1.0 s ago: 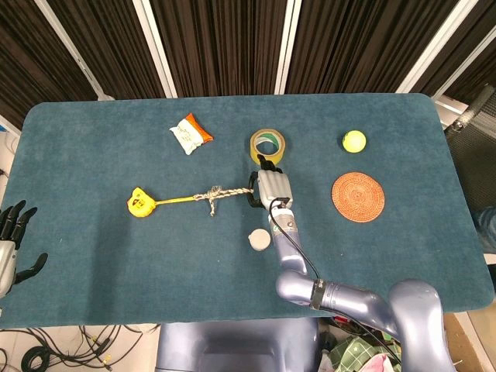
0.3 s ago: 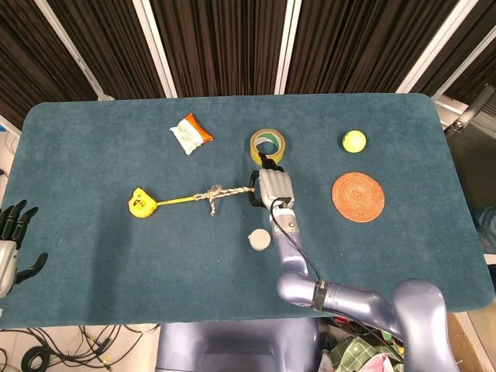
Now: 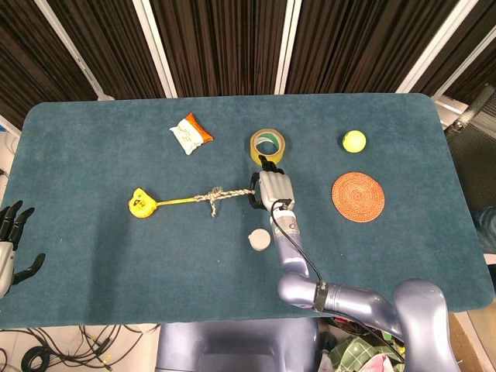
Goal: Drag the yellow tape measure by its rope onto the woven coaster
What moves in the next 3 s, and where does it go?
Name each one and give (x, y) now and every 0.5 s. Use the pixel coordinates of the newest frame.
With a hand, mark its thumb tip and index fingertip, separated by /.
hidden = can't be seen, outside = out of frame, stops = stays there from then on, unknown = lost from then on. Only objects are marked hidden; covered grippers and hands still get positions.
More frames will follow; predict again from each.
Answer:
yellow tape measure: (143, 205) (151, 208) (200, 217) (252, 215) (295, 208) (321, 202) (331, 199)
knotted beige rope: (221, 195) (230, 191) (274, 182) (327, 174) (367, 165) (389, 162) (377, 184)
right robot hand: (251, 195)/(253, 189) (261, 188)/(262, 182) (305, 171)/(306, 165) (356, 161)/(358, 155) (395, 153)/(398, 147) (412, 152)/(416, 147) (382, 171)/(389, 140)

